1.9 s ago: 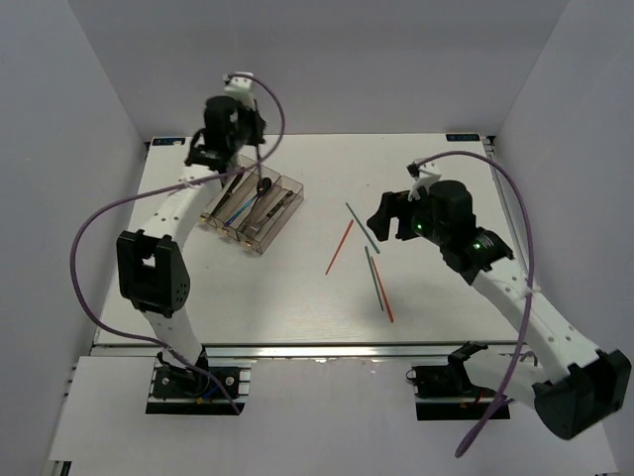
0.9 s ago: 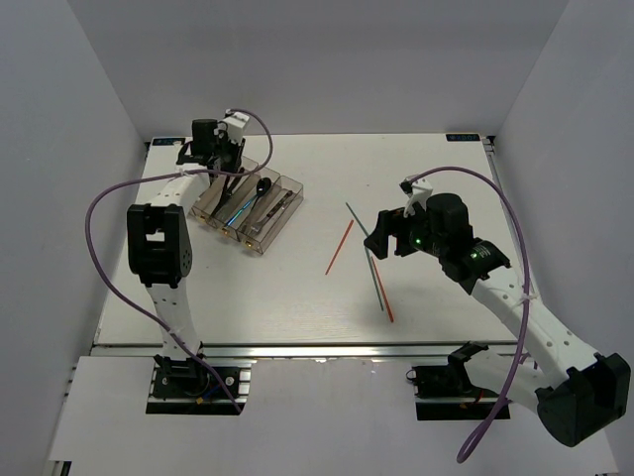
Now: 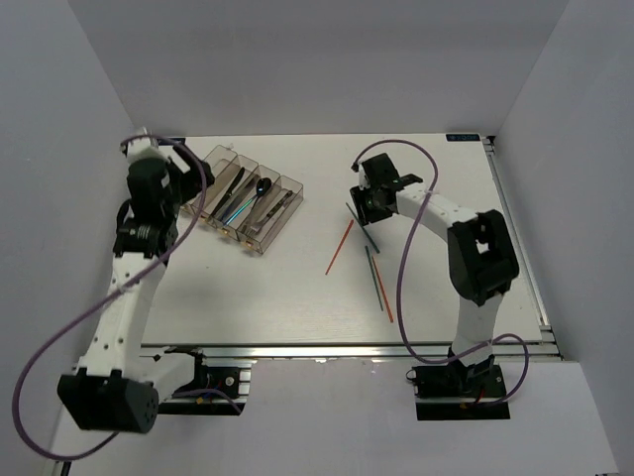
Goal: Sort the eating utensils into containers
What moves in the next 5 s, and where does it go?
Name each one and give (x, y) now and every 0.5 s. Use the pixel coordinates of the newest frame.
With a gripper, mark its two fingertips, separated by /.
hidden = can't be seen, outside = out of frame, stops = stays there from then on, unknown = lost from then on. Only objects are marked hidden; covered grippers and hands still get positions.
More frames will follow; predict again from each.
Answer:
green chopstick: (363, 228) (364, 227) (357, 221) (329, 216) (308, 214) hidden hidden hidden (204, 182) stops
robot's left gripper: (176, 180)/(205, 163) (196, 206)/(225, 193) (271, 193)/(292, 186) (299, 194)/(316, 187) (312, 184)/(312, 184) (202, 128)/(202, 128) (199, 138)/(199, 138) (192, 144)/(209, 150) (151, 105)/(188, 97) (184, 201)/(216, 193) (190, 201)/(222, 195)
robot's right gripper: (361, 222)/(373, 218) (368, 231)/(368, 230) (358, 221)/(358, 221) (323, 213)/(323, 213) (304, 220)/(318, 218) (363, 225)/(384, 222) (372, 244)/(393, 235) (372, 247)/(396, 243) (370, 268)/(385, 265) (380, 278)/(387, 276) (381, 284)/(382, 284)

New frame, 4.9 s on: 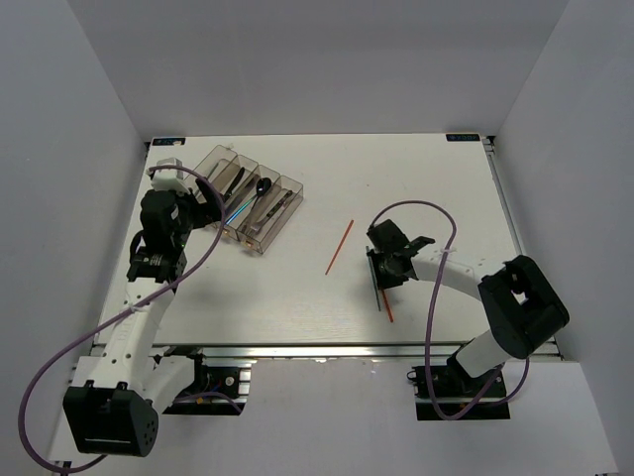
orange chopstick: (382, 290) (367, 266) (350, 253) (340, 238) (304, 168) hidden hidden (212, 188) stops
green chopstick: (373, 279) (373, 279) (373, 279) (373, 279) (373, 279) (373, 279) (373, 279) (373, 279) (373, 279) (370, 283) (344, 270)
robot's left gripper: (189, 201)/(221, 195) (256, 204)/(278, 199) (329, 211)/(339, 210) (346, 207)/(346, 207) (315, 135)/(315, 135) (219, 133)/(219, 133) (211, 138)/(211, 138) (194, 140)/(222, 149) (188, 116)/(220, 109) (226, 203)/(247, 193) (301, 222)/(315, 219)
robot's right gripper: (380, 286)/(383, 285) (384, 275)/(384, 275) (343, 243)/(343, 243) (336, 241)/(340, 240) (368, 230)/(393, 227) (373, 248)/(399, 243) (365, 253)/(390, 247) (358, 257)/(384, 251) (369, 275)/(386, 270) (364, 268)/(364, 268) (337, 252)/(337, 252)

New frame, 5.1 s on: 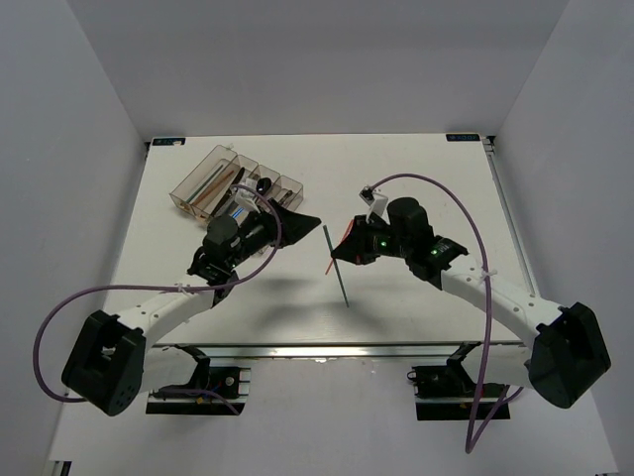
green chopstick: (336, 266) (331, 264) hidden (209, 157) (197, 163) hidden (206, 183) stops
orange chopstick: (340, 247) (340, 247) (340, 247) (340, 247) (340, 247) (340, 247) (340, 247) (338, 251) (333, 267) (308, 257) (299, 258)
robot's left gripper: (306, 222)/(320, 220) (330, 223)/(330, 223) (272, 126)/(272, 126) (220, 130)/(220, 130) (206, 133)/(206, 133) (194, 142)/(217, 148) (170, 142)/(207, 136) (196, 194)/(229, 191) (262, 220)/(279, 213) (289, 219)/(303, 216) (294, 215)/(297, 214)
robot's right gripper: (333, 252)/(333, 252) (321, 252)/(326, 251) (344, 242)/(366, 240) (352, 276)/(373, 270) (349, 284)/(369, 277) (343, 249)/(371, 248) (331, 236)/(359, 239) (342, 238)/(342, 238) (327, 253)/(327, 253) (302, 243)/(302, 243) (295, 243)/(295, 243)

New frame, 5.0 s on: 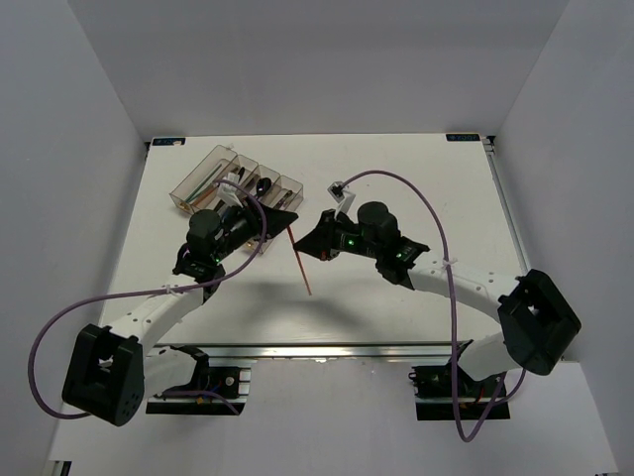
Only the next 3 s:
orange chopstick: (298, 258) (295, 252) hidden hidden hidden (205, 181) (205, 181)
robot's left gripper: (294, 215)/(297, 214) (285, 187)/(285, 187) (217, 136)/(217, 136) (218, 130)/(218, 130) (203, 147)/(222, 156) (161, 131)/(196, 121) (138, 238)/(172, 221)
robot's right gripper: (295, 243)/(295, 243) (309, 232)/(330, 228) (357, 255)/(382, 251) (353, 274)/(378, 266) (353, 265)/(378, 256) (389, 227)/(424, 223) (422, 235)/(460, 234)

